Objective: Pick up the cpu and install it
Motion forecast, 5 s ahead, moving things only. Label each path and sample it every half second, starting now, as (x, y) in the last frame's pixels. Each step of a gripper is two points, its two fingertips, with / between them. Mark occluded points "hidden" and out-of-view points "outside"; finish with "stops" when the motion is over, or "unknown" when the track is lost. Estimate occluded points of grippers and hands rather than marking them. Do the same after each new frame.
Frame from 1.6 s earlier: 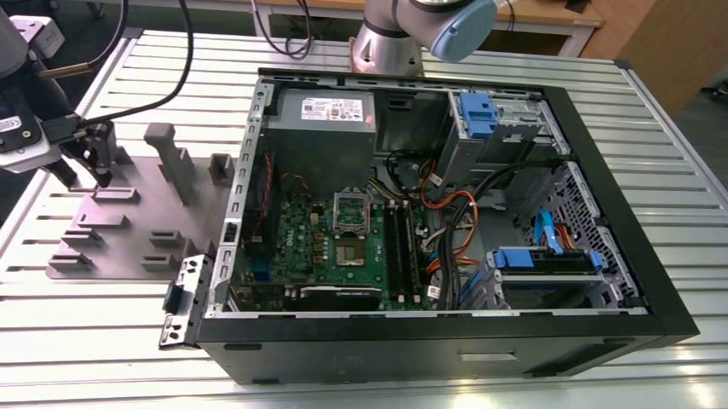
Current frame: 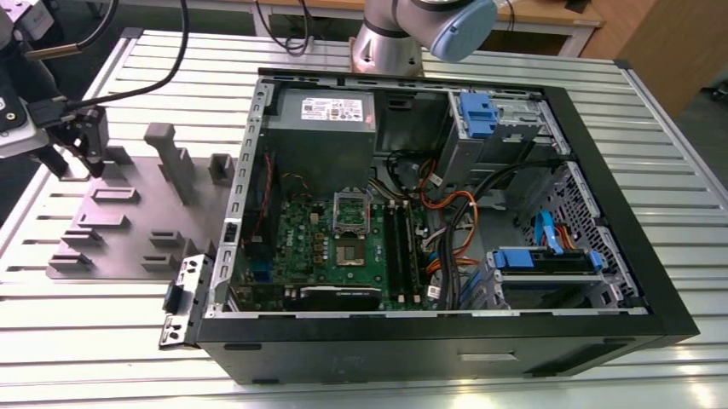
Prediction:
silver CPU chip: (75, 172) (75, 171) (74, 171) (74, 171) (74, 170) (72, 167) (71, 166) (70, 165) (68, 163) stops
gripper: (103, 182)/(71, 182) (102, 182)/(71, 182) (102, 181)/(71, 181) (101, 180)/(70, 181) (101, 180)/(69, 180) (99, 177)/(67, 178) (99, 177)/(67, 177) (98, 176)/(66, 176) (96, 174)/(64, 174) stops

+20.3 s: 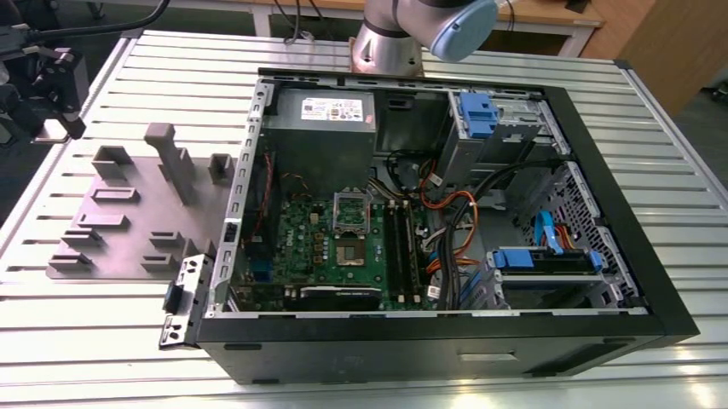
silver CPU chip: (51, 132) (49, 128) (46, 125) (44, 121) (39, 115) (32, 107) (28, 101) (23, 95) stops
gripper: (81, 144)/(46, 145) (81, 144)/(46, 145) (81, 144)/(45, 144) (76, 138)/(40, 138) (68, 128)/(31, 128) (63, 120)/(25, 120) (59, 115)/(20, 115) (55, 110)/(16, 110) stops

